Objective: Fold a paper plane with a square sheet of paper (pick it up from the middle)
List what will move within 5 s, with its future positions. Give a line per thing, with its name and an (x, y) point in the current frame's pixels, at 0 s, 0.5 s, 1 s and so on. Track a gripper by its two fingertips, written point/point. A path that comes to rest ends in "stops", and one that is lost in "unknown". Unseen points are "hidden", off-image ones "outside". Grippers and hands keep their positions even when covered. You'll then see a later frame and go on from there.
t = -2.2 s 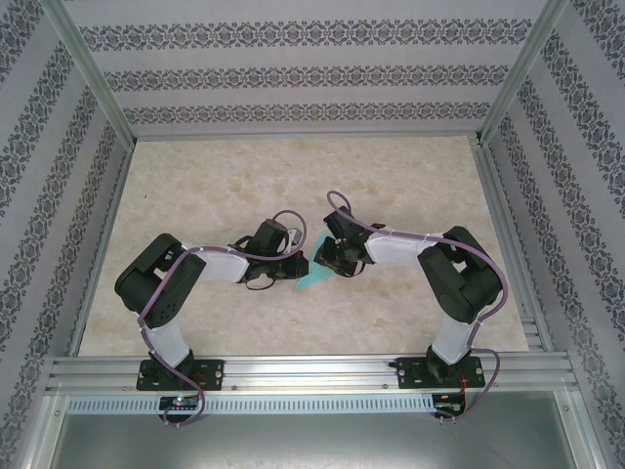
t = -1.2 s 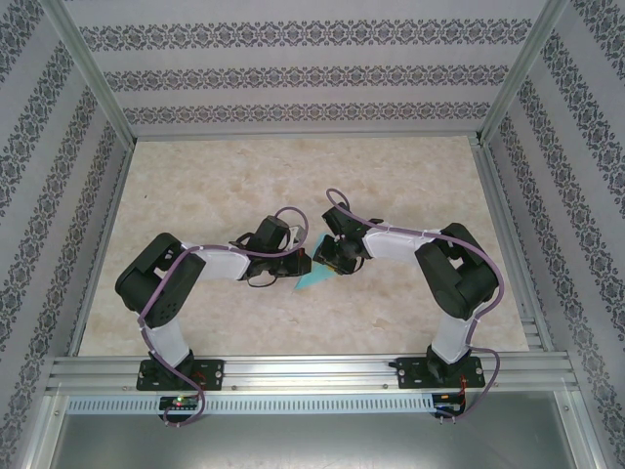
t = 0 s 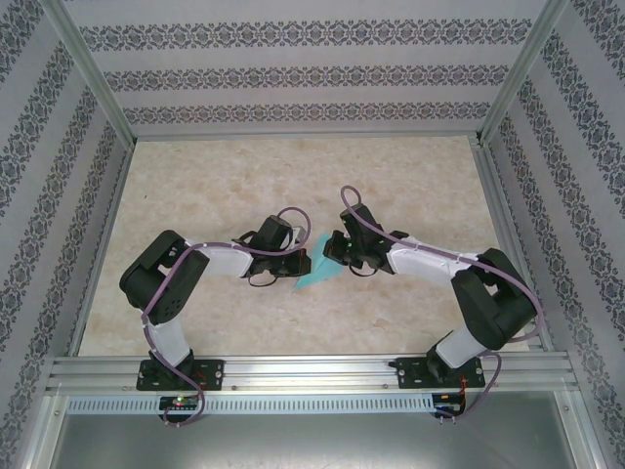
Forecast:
robot's right gripper: (326, 252)/(326, 252) (317, 260)/(317, 260) (320, 261)/(320, 261) (317, 261)/(317, 261) (317, 261)/(317, 261) (340, 242)/(340, 242) (342, 228)/(342, 228) (327, 249)/(327, 249) (355, 231)/(355, 231) (317, 249)/(317, 249) (318, 259)/(318, 259)

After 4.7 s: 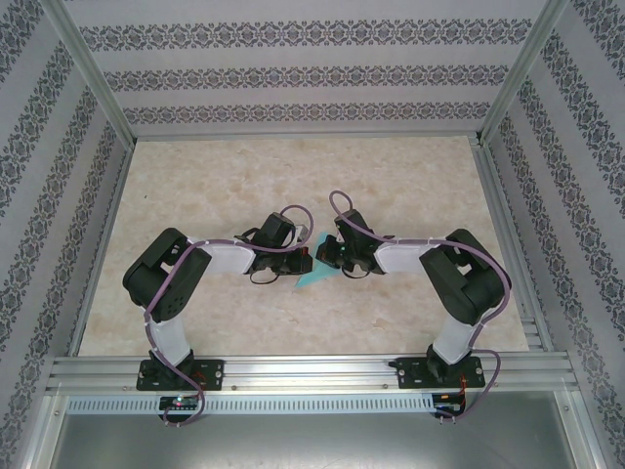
robot's left gripper: (310, 269)/(311, 269) (310, 271)/(310, 271) (312, 274)/(315, 273) (306, 279)/(309, 279) (304, 281)/(307, 280) (301, 281)/(304, 281) (295, 282)/(299, 281) (290, 283)/(292, 283) (296, 277)/(297, 277) stops

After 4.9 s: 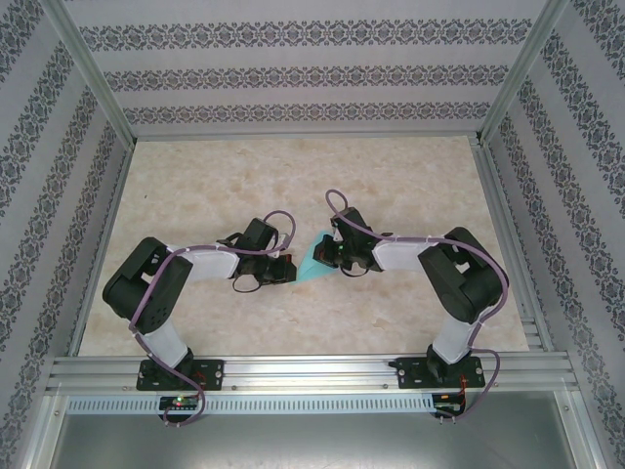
robot's left gripper: (295, 279)/(295, 279) (295, 279)/(295, 279) (293, 278)/(293, 278) (293, 278)/(293, 278) (293, 278)/(293, 278) (300, 272)/(301, 272) (300, 271)/(301, 271) (294, 275)/(294, 275) (288, 281)/(288, 281) (280, 276)/(285, 275) (293, 264)/(302, 262)
robot's right gripper: (314, 258)/(314, 258) (301, 272)/(301, 272) (312, 260)/(312, 260) (340, 239)/(340, 239) (312, 258)/(312, 258) (310, 257)/(310, 257) (310, 257)/(310, 257) (311, 257)/(311, 257) (311, 257)/(311, 257) (315, 254)/(319, 256) (330, 243)/(343, 251)

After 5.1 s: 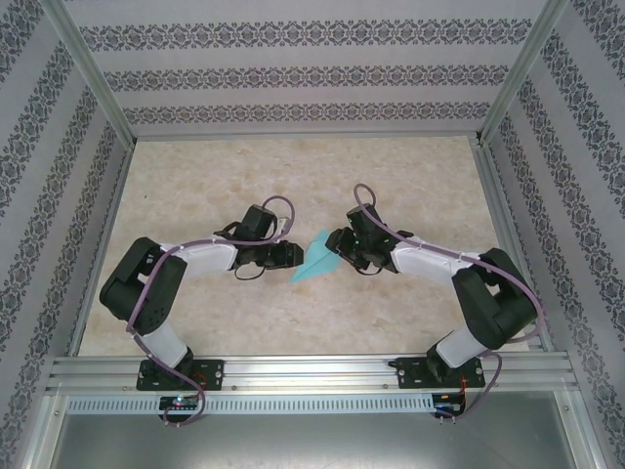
light blue folded paper: (319, 257) (319, 257) (319, 257) (319, 257) (326, 234) (326, 218) (318, 218) (312, 218) (280, 220) (281, 237) (281, 254)
robot's left gripper: (294, 262)/(303, 261) (294, 263)/(304, 261) (296, 263)/(306, 260) (298, 263)/(308, 260) (284, 247)/(303, 238) (300, 234)/(311, 224) (309, 227)/(312, 224) (303, 225)/(304, 225) (278, 227)/(281, 227) (284, 244)/(298, 247) (255, 235)/(287, 230)
robot's right gripper: (330, 246)/(342, 255) (322, 246)/(333, 256) (316, 240)/(325, 250) (314, 247)/(318, 250) (327, 219)/(327, 219) (318, 213)/(318, 213) (313, 215)/(314, 216) (326, 215)/(338, 224) (355, 223)/(381, 235) (367, 231)/(395, 245) (333, 247)/(356, 255)

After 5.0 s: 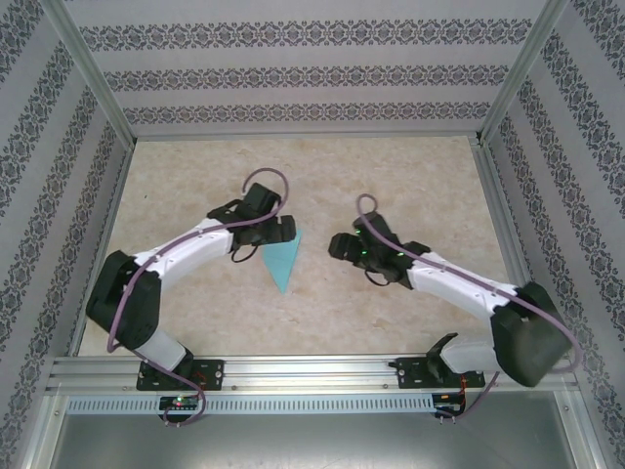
light blue folded paper: (281, 254) (282, 254) (284, 255) (302, 258) (306, 259) (306, 258) (307, 256) (307, 256) (307, 256) (308, 255) (313, 251)
robot's left gripper: (256, 235)/(288, 231) (210, 244)/(241, 230) (213, 246)/(242, 230) (221, 247)/(249, 233) (235, 247)/(261, 233) (252, 252)/(277, 239) (274, 267)/(292, 256) (286, 271)/(297, 263) (289, 269)/(300, 262) (297, 262)/(299, 261) (303, 255)/(303, 255)
robot's right gripper: (335, 246)/(358, 255) (267, 264)/(277, 266) (270, 278)/(281, 280) (310, 277)/(323, 275) (301, 259)/(314, 263) (307, 262)/(318, 266) (308, 257)/(317, 264) (309, 258)/(317, 264) (310, 258)/(318, 264) (308, 258)/(318, 264) (316, 257)/(335, 256)

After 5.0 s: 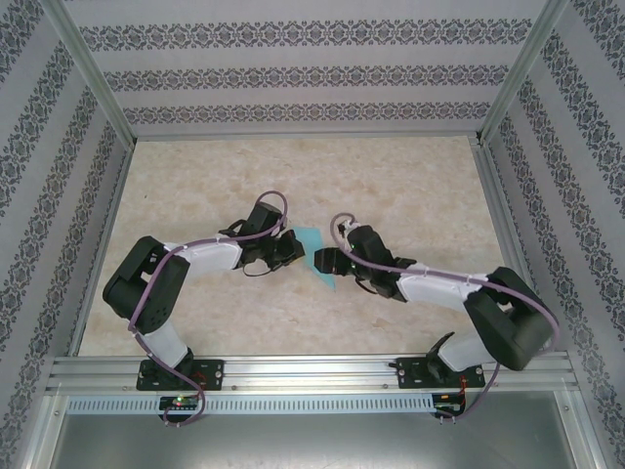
light blue folded paper: (313, 251) (311, 248) (311, 249) (311, 250) (309, 252) (307, 254) (304, 257) stops
robot's left gripper: (303, 255)/(303, 255) (305, 253)/(305, 252) (304, 254)/(304, 254) (303, 253)/(305, 251) (274, 235)/(289, 223) (268, 254)/(285, 242) (277, 256)/(291, 248) (283, 257)/(295, 250) (285, 258)/(297, 252) (291, 260)/(299, 256) (294, 261)/(298, 258)
robot's right gripper: (316, 257)/(335, 256) (314, 276)/(331, 264) (312, 272)/(324, 262) (311, 263)/(316, 259) (314, 262)/(314, 262) (308, 264)/(308, 264) (303, 264)/(303, 264) stops

